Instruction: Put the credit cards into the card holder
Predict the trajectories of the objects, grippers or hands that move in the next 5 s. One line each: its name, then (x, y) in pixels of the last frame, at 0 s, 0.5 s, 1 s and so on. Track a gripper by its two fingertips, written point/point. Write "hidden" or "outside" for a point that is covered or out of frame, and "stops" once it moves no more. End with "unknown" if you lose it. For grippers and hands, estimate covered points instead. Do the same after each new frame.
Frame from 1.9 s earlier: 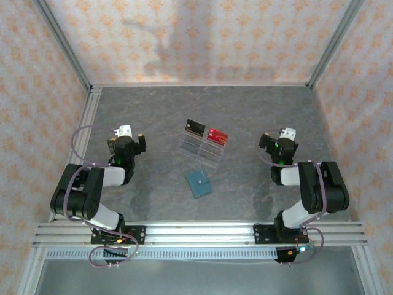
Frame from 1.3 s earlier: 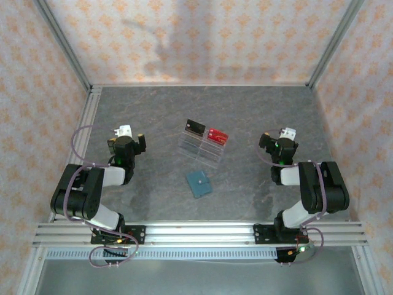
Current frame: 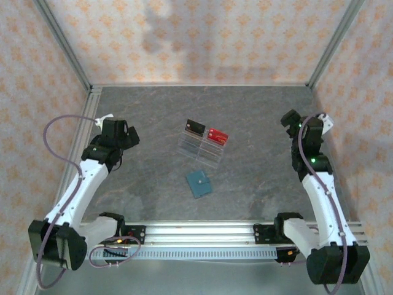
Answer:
robot's left gripper: (107, 142)/(130, 133) (143, 180)/(159, 172) (174, 176)/(185, 171) (181, 174)/(188, 171) (181, 176)/(187, 174) (181, 176)/(187, 175) (181, 176)/(186, 175) (181, 176)/(186, 175) (178, 175)/(186, 173) (184, 184)/(192, 183) (186, 185)/(192, 183)
robot's right gripper: (293, 115)/(310, 132) (266, 137)/(286, 150) (238, 169)/(249, 171) (212, 178)/(219, 178) (199, 176)/(206, 175) (197, 183)/(205, 181) (196, 182)/(204, 180) (200, 181)/(200, 181) (199, 183)/(199, 183) (201, 183)/(201, 183) (212, 181)/(212, 181)

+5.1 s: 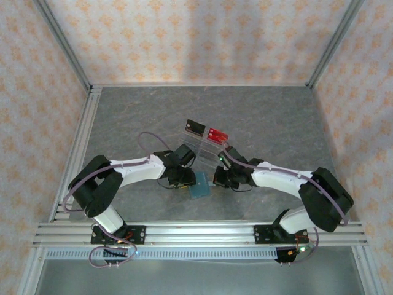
robot's right gripper: (215, 182)/(215, 182) (228, 174)/(234, 176) (205, 172)/(208, 173) (205, 176)/(208, 177) (209, 173)/(213, 174) (200, 177)/(201, 177) (209, 181)/(213, 182) (207, 182)/(212, 184) (205, 182)/(209, 183) stops

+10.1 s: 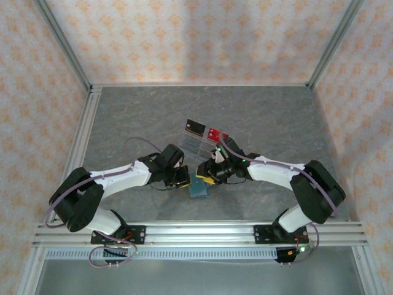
teal card holder wallet: (198, 185) (198, 185) (197, 183) (197, 182) (196, 181) (195, 180) (206, 180) (218, 180) (223, 181) (216, 184) (210, 188)
robot's left gripper: (189, 182)/(189, 182) (190, 182)/(190, 182) (192, 179)/(192, 179) (189, 176)/(189, 176) (189, 175)/(189, 175) (188, 175)/(188, 175) (185, 178)/(185, 178) (181, 178)/(194, 172) (179, 179)/(193, 174) stops
robot's right gripper: (197, 175)/(203, 179) (198, 179)/(204, 182) (197, 180)/(204, 184) (194, 178)/(201, 183) (193, 177)/(200, 183) (196, 178)/(199, 182) (198, 177)/(198, 178) (211, 173)/(211, 173) (224, 178)/(224, 178) (210, 183)/(213, 183) (198, 183)/(205, 184)

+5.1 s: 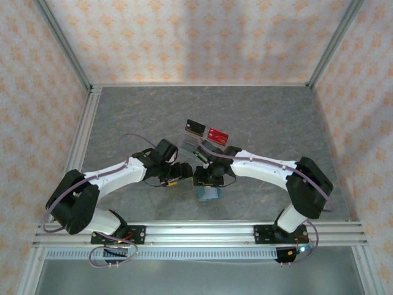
teal card holder wallet: (208, 189) (208, 189) (206, 189) (206, 189) (204, 189) (201, 188) (194, 187) (189, 186) stops
robot's left gripper: (177, 181)/(191, 176) (179, 180)/(193, 174) (185, 176)/(199, 170) (178, 179)/(192, 173) (170, 181)/(184, 174) (163, 185)/(176, 177) (157, 188)/(170, 179) (145, 190)/(154, 184) (150, 190)/(154, 187) (150, 194)/(155, 190) (151, 195)/(156, 190)
robot's right gripper: (197, 184)/(204, 185) (193, 188)/(203, 189) (192, 188)/(203, 189) (190, 185)/(202, 187) (188, 180)/(200, 181) (181, 180)/(193, 180) (175, 181)/(188, 184) (173, 175)/(183, 177) (170, 177)/(173, 177) (171, 172)/(180, 172) (181, 173)/(192, 174)

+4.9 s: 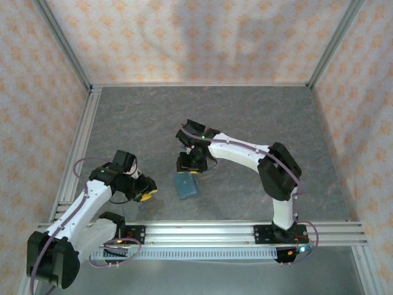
teal card holder wallet: (185, 186) (198, 186) (211, 186) (221, 186) (218, 186) (212, 187) (212, 187) (212, 187) (213, 187) (215, 186) (219, 184)
robot's left gripper: (151, 194)/(156, 190) (152, 194)/(157, 190) (157, 195)/(161, 193) (159, 193)/(163, 190) (159, 192)/(162, 190) (159, 192)/(162, 190) (159, 192)/(162, 190) (166, 189)/(170, 187) (186, 189)/(189, 188) (192, 184)/(195, 183) (193, 183)/(196, 181)
robot's right gripper: (181, 171)/(191, 172) (182, 177)/(186, 177) (209, 177)/(209, 177) (211, 177)/(211, 177) (205, 179)/(205, 179) (192, 187)/(202, 186) (190, 186)/(202, 187) (194, 183)/(200, 186) (202, 183)/(202, 184) (200, 179)/(203, 181) (205, 178)/(208, 180)

